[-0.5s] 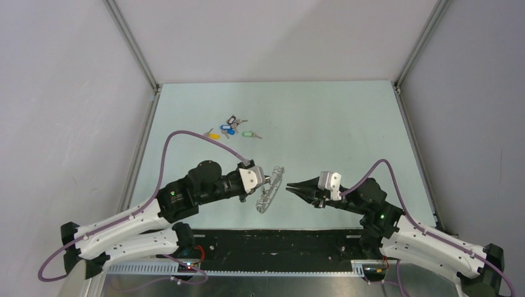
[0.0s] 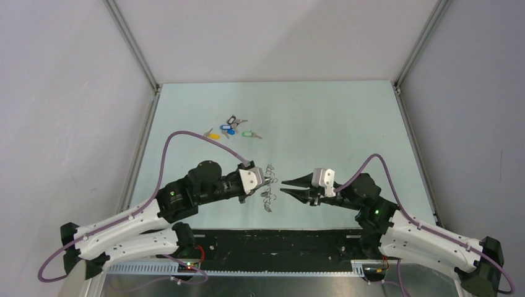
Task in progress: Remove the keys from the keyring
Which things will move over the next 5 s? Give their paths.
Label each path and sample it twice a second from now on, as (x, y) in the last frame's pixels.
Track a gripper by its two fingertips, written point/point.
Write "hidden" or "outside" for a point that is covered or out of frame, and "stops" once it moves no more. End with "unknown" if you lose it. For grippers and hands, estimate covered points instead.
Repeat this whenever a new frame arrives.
large metal keyring with small rings: (268, 188) (273, 191) (278, 194) (276, 199) (274, 200) (273, 199) (277, 198) (275, 193) (274, 184) (280, 174) (292, 170)
robot's left gripper: (271, 181)/(271, 181) (270, 182)/(270, 182) (271, 183)/(271, 183) (271, 186)/(271, 186) (271, 186)/(271, 186) (271, 186)/(271, 186) (270, 186)/(270, 186) (270, 180)/(270, 180) (270, 181)/(270, 181) (270, 178)/(270, 178) (255, 151)/(255, 151)
robot's right gripper: (280, 188)/(281, 183) (272, 186)/(273, 178) (270, 188)/(271, 179) (270, 191)/(270, 185) (271, 192)/(271, 190) (271, 192)/(271, 189) (269, 189)/(269, 189) (274, 183)/(274, 183) (275, 177)/(275, 177) (278, 168)/(278, 168) (309, 158)/(309, 158)

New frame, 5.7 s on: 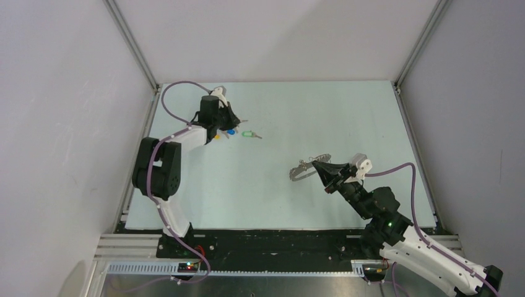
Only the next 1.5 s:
large metal keyring with small rings: (310, 167) (319, 158) (329, 149) (338, 143)
robot's left gripper: (239, 121)/(239, 121) (223, 127)/(242, 122) (203, 155)/(221, 146) (174, 146)/(197, 136)
robot's right gripper: (313, 161)/(313, 161) (315, 155)/(315, 155) (333, 140)/(344, 140) (366, 125)/(391, 133)

